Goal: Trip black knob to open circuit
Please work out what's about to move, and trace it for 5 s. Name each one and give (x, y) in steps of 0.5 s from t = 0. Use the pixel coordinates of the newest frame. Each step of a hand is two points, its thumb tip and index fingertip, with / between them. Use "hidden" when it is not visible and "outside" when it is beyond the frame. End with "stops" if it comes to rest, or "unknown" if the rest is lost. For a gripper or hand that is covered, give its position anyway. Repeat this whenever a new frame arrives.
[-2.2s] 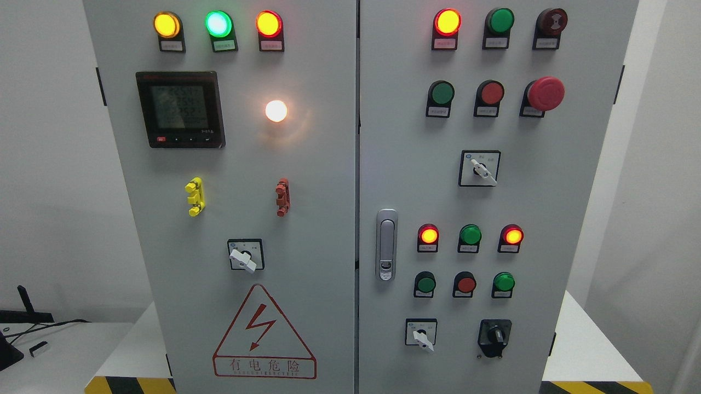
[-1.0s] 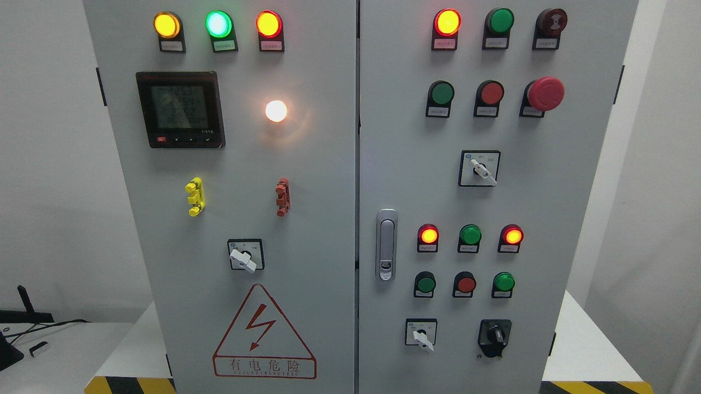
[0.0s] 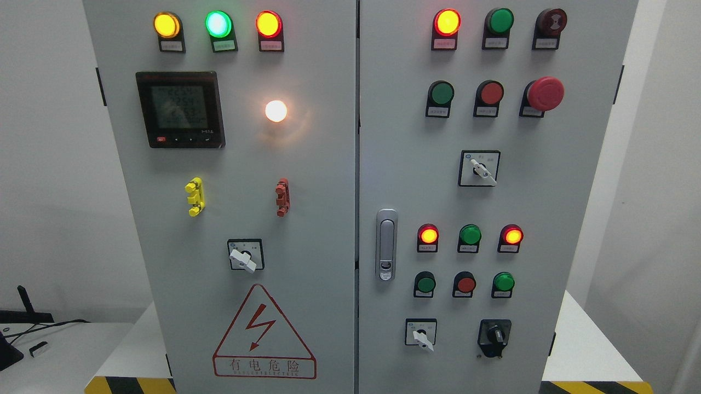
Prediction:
right robot hand: outside outside outside outside outside outside outside (516, 382)/(533, 374) (504, 367)/(520, 360) (500, 361)/(514, 354) (498, 356)/(510, 350)

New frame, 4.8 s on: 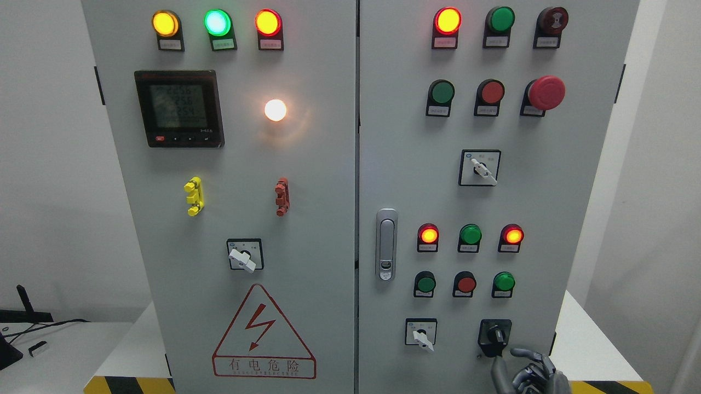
right robot hand: (498, 358)/(512, 351) (497, 353)/(508, 348) (493, 353)/(504, 348) (489, 352)/(502, 347) (489, 350)/(502, 346) (488, 349)/(501, 345) (485, 347)/(499, 344) (484, 347)/(498, 344) stops

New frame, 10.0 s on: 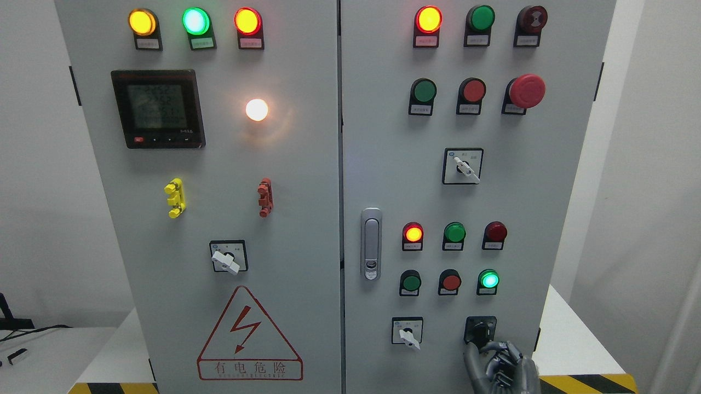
right robot hand: (471, 346)/(486, 346) (471, 346)/(485, 348) (476, 347)/(488, 348) (482, 347)/(493, 348) (483, 346)/(495, 346) (484, 346)/(495, 345) (481, 350)/(496, 344) (483, 355)/(496, 348) (496, 374)/(510, 364) (510, 393)/(524, 379) outside

